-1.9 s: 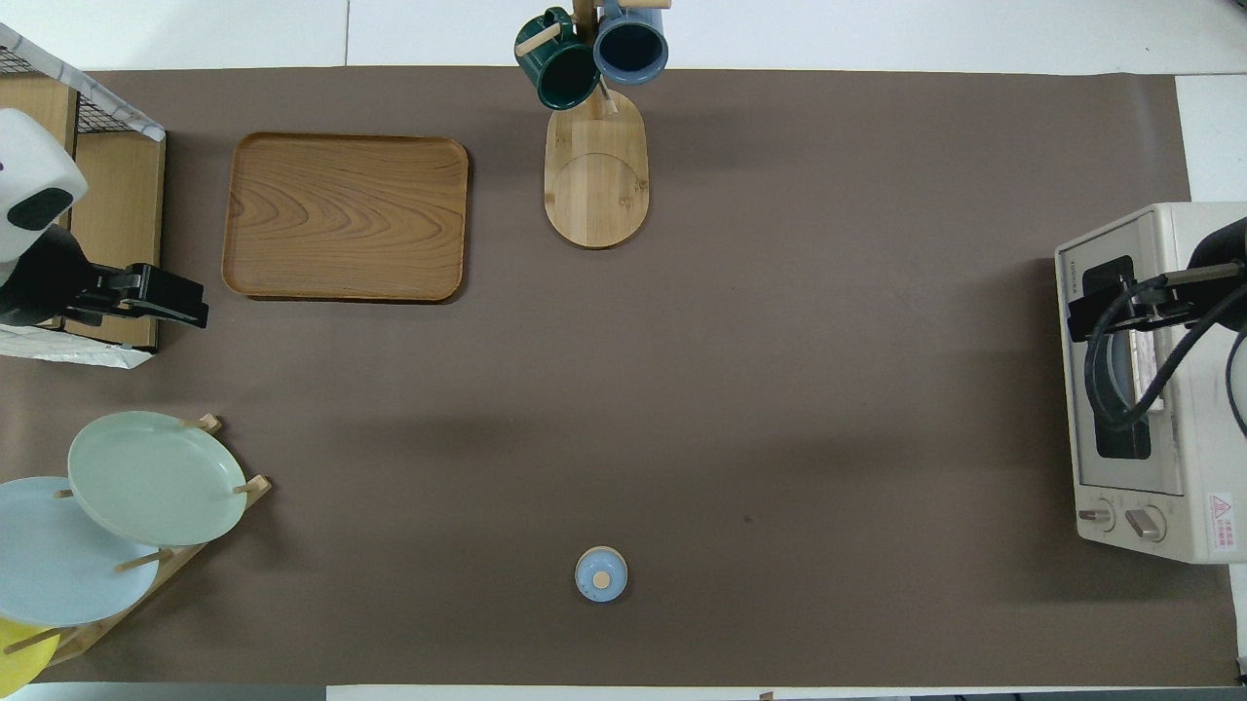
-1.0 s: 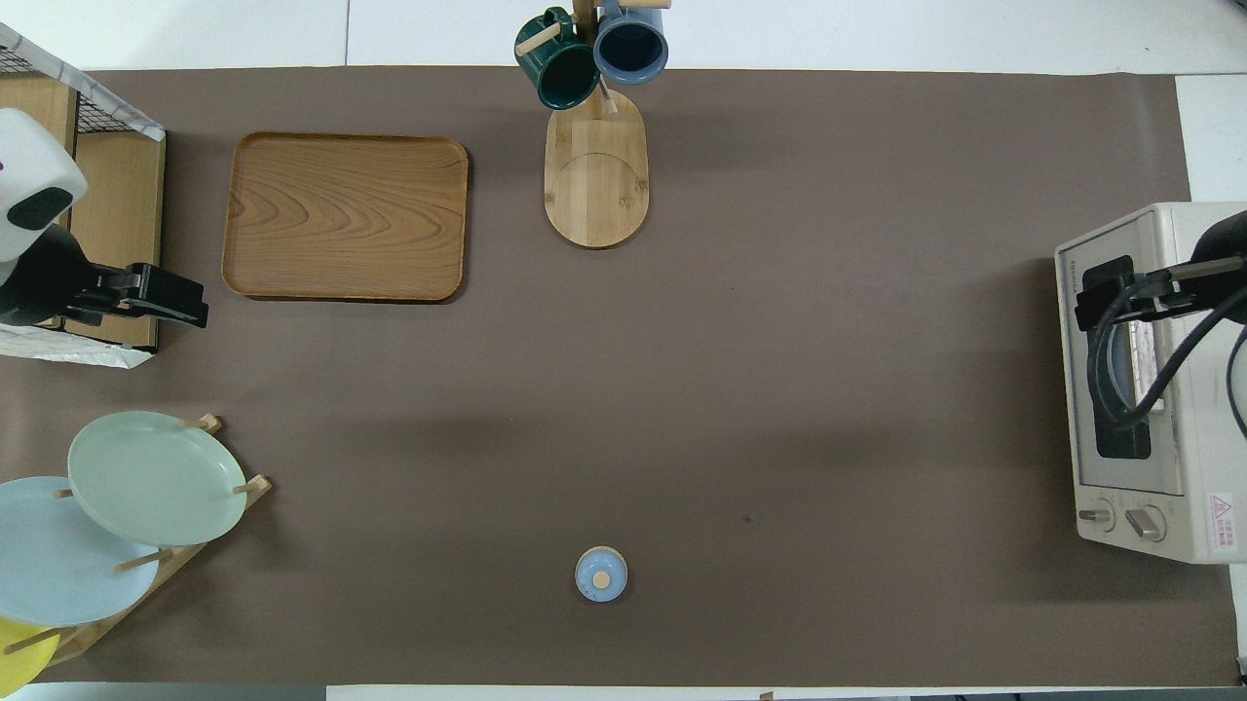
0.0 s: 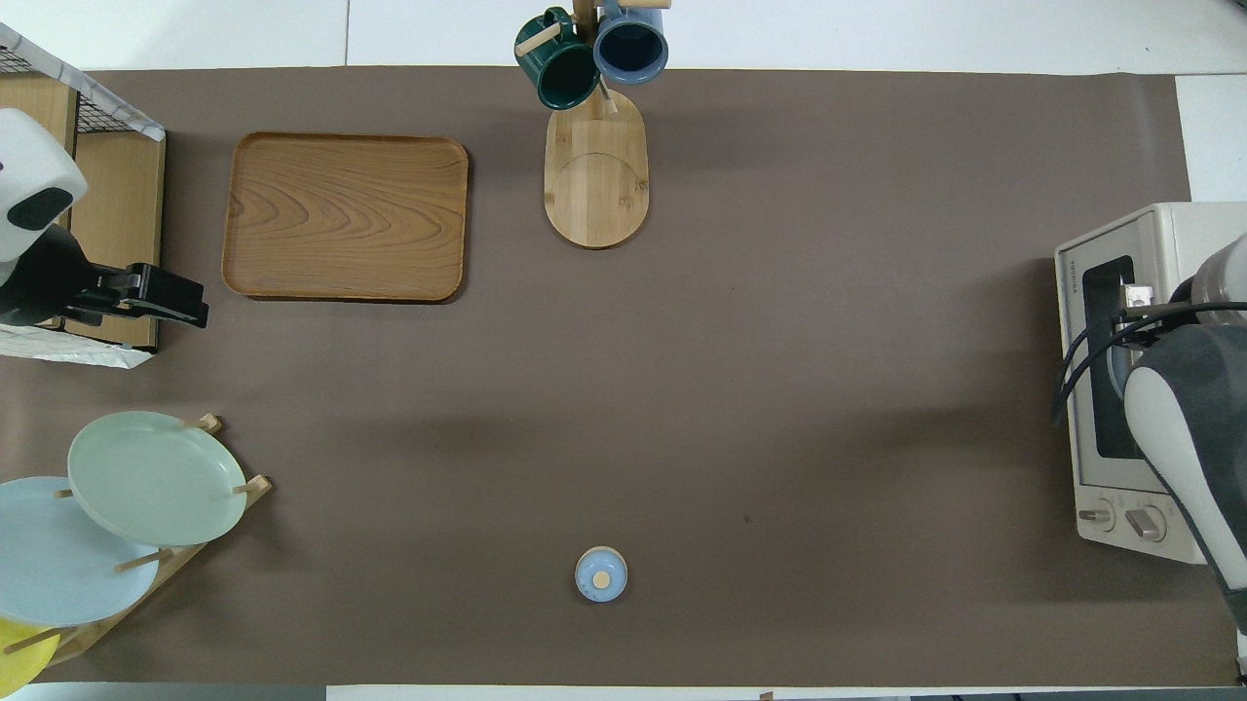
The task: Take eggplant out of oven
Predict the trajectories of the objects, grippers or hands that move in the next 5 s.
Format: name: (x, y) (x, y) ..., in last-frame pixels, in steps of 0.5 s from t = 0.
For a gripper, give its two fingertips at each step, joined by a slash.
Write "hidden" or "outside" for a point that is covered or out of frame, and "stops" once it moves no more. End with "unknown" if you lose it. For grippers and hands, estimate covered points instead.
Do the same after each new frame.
toaster oven door: (1118, 358) (1094, 360) (1069, 362) (1037, 364) (1011, 366) stops
light blue plate: (1150, 362) hidden hidden hidden (1150, 362) (1150, 362) hidden hidden (1107, 345) (1044, 343) (778, 355)
robot's right gripper: (1152, 343)/(1151, 343) (1130, 344)/(1129, 344) (1020, 334)/(1019, 334) (950, 335)/(949, 335) (929, 337)/(929, 337) (942, 322)/(920, 323) (1045, 344)/(1016, 345) (1046, 348)/(1019, 350) (1039, 346)/(1018, 347) (1009, 343)/(1006, 343) (724, 346)/(722, 346)

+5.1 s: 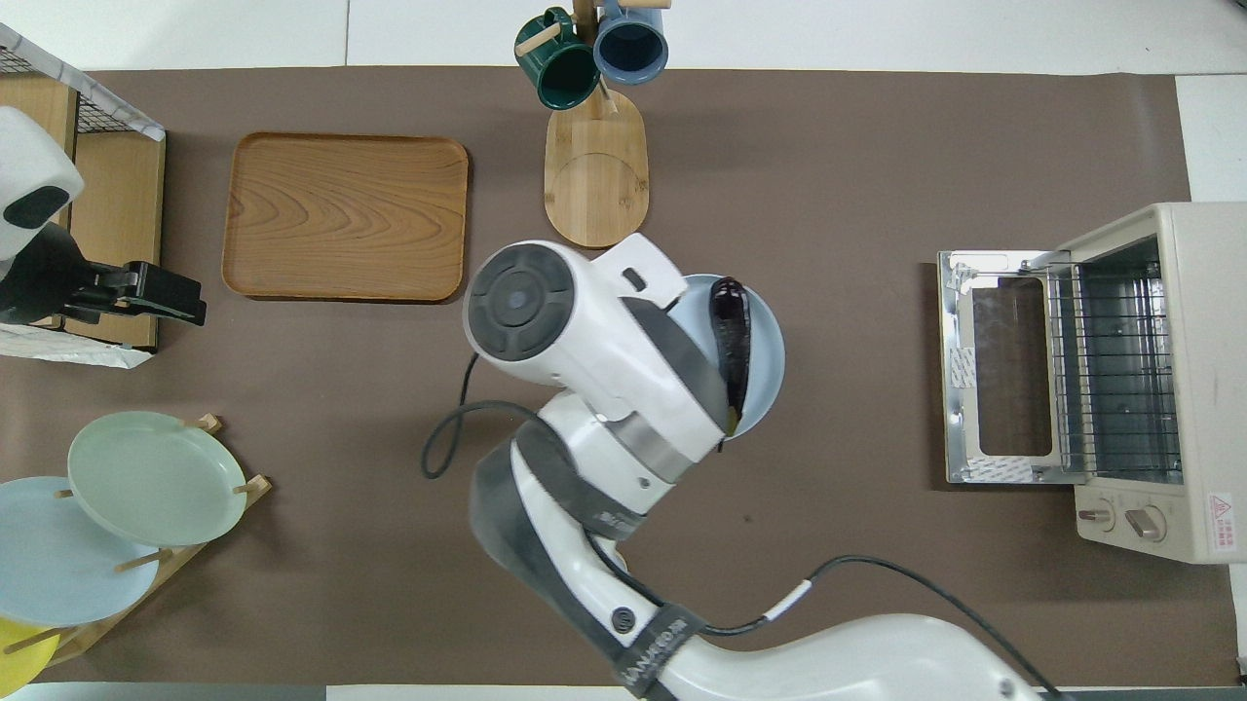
toaster oven door: (1009, 366) (1009, 366) (1009, 366) (1009, 366) (1009, 366) (1009, 366) (1012, 366) (1047, 363) (1098, 360) (1118, 358) (1118, 358)
light blue plate: (703, 358) (617, 374) (602, 372) stops
dark purple eggplant: (731, 352) (651, 376) (613, 372) hidden (594, 366) (594, 366) (599, 366) (600, 366) (591, 355) (509, 291) (364, 224)
robot's left gripper: (192, 311)/(93, 310) (158, 303)/(59, 308) (157, 297)/(57, 301) (170, 288)/(71, 291) (396, 309)/(308, 307) (598, 363)/(524, 351) (642, 398)/(578, 373) (637, 395)/(580, 371) (617, 380)/(597, 373) (515, 285)/(492, 283) (348, 233)/(326, 236)
robot's right gripper: (642, 355)/(640, 355) (541, 372)/(538, 372) (535, 350)/(518, 347) (710, 302)/(707, 301) (873, 355)/(873, 355) (917, 365)/(916, 365) (935, 362)/(935, 362) (983, 348)/(982, 348) (1083, 340)/(1082, 340) (1111, 341)/(1108, 341) (1127, 350)/(1119, 351)

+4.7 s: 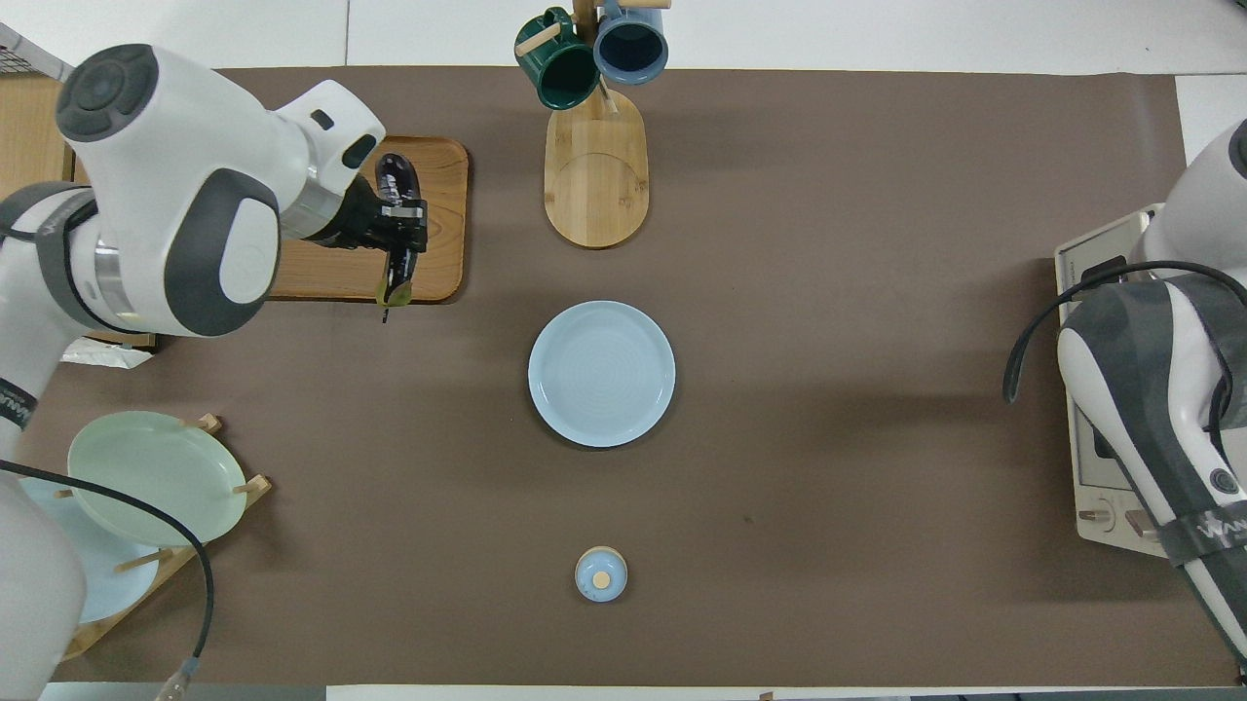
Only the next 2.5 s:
dark purple eggplant: (399, 230) (333, 219) (341, 221) (349, 223) stops
robot's left gripper: (419, 239)/(396, 241) (342, 223)/(321, 227) (362, 225)/(342, 229) (370, 223)/(324, 229) (286, 202)/(212, 214) (191, 272)/(95, 282)
robot's right gripper: (1129, 341)/(1126, 342) (1123, 357)/(1111, 358) (1123, 352)/(1099, 353) (1144, 342)/(1063, 344) (1148, 331)/(1045, 336) (1167, 332)/(1063, 335)

